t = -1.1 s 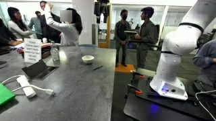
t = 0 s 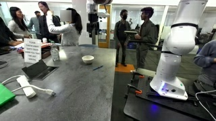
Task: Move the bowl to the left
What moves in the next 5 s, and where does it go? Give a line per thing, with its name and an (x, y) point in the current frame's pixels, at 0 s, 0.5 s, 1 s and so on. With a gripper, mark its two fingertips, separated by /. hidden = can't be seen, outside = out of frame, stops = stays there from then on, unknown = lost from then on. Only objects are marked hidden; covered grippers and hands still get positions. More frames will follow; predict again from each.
small white bowl: (88, 59) (88, 59) (88, 59) (88, 59) (88, 59) (90, 59) (85, 59) (82, 59) (87, 63) (92, 66) (94, 69)
gripper: (96, 35)/(91, 37) (92, 45)/(87, 48) (91, 52)/(86, 55) (89, 56)/(85, 59) (89, 59)/(86, 61) (88, 60)/(87, 60) (87, 60)/(86, 60) (78, 59)/(77, 60) (82, 66)/(81, 66) (87, 68)/(86, 68) (90, 71)/(90, 72)

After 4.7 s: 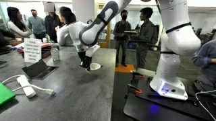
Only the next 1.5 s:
gripper: (89, 70)/(88, 70) (90, 72)/(90, 73) (91, 72)/(89, 75) (90, 68)/(85, 73)

